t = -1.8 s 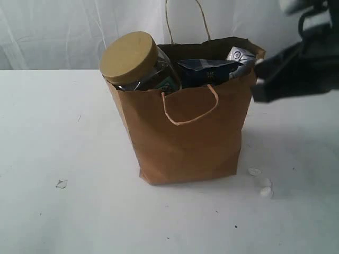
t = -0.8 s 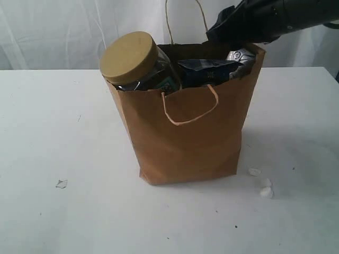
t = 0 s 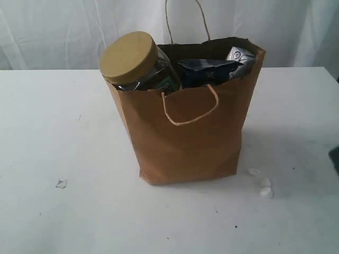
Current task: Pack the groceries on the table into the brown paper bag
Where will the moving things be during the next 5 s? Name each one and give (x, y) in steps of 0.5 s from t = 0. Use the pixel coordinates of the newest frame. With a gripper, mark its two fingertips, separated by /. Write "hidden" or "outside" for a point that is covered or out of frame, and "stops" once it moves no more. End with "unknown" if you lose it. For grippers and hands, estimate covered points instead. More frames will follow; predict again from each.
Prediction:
small white garlic clove: (255, 171) (255, 171) (255, 171) hidden hidden (275, 158) (306, 150) hidden hidden hidden hidden
robot's right gripper: (333, 167)/outside (283, 179)/(297, 155) (262, 191)/(268, 168) (251, 181)/(256, 161) (262, 173)/(263, 171) (272, 160)/(274, 159) (308, 155)/(310, 154) (305, 20)/(308, 19) (226, 19)/(229, 18) (204, 49)/(223, 43) (236, 18)/(266, 4)

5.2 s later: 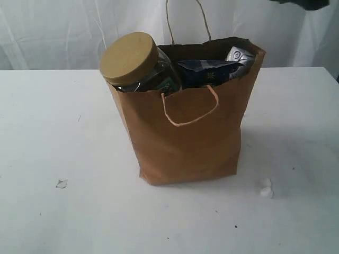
robot's right gripper: outside outside (316, 181)/outside (293, 165)/(325, 163) (272, 182)/(299, 183) (263, 176)/(288, 175) (260, 183)/(285, 183) (266, 182)/(278, 182) (270, 174)/(275, 174) (287, 134)/(292, 134) (326, 60)/(332, 60)

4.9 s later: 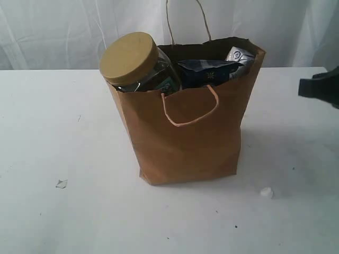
robot's right gripper: (318, 78)/(324, 78) (307, 19)/(313, 18) (251, 19)/(256, 18) (220, 41)/(226, 39) (216, 24)/(243, 17) (270, 27)/(301, 21) (315, 154)/outside (298, 210)/(326, 203) (257, 207)/(282, 202) (258, 193)/(282, 191) (257, 198)/(279, 196)

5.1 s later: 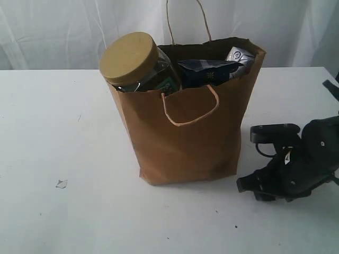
robot's right gripper: (257, 197)/(279, 195) (261, 195)/(273, 193) (271, 201)/(276, 201) (282, 183)/(286, 183) (293, 159)/(297, 159) (323, 81)/(328, 81) (329, 57)/(334, 56) (321, 57)/(325, 57) (321, 50)/(326, 50) (321, 26)/(325, 26) (271, 14)/(275, 14)

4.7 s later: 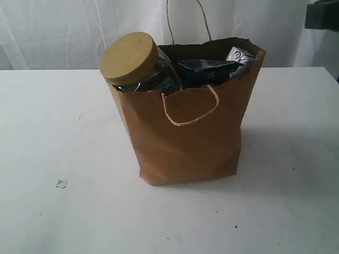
robot's right gripper: (315, 10)/(319, 10) (243, 27)/(247, 26) (223, 52)/(227, 51) (217, 51)/(231, 46) (224, 19)/(250, 11) (295, 40)/(295, 40) (324, 112)/(324, 112) (319, 151)/(319, 151) (328, 191)/(328, 191) (328, 212)/(328, 212) outside

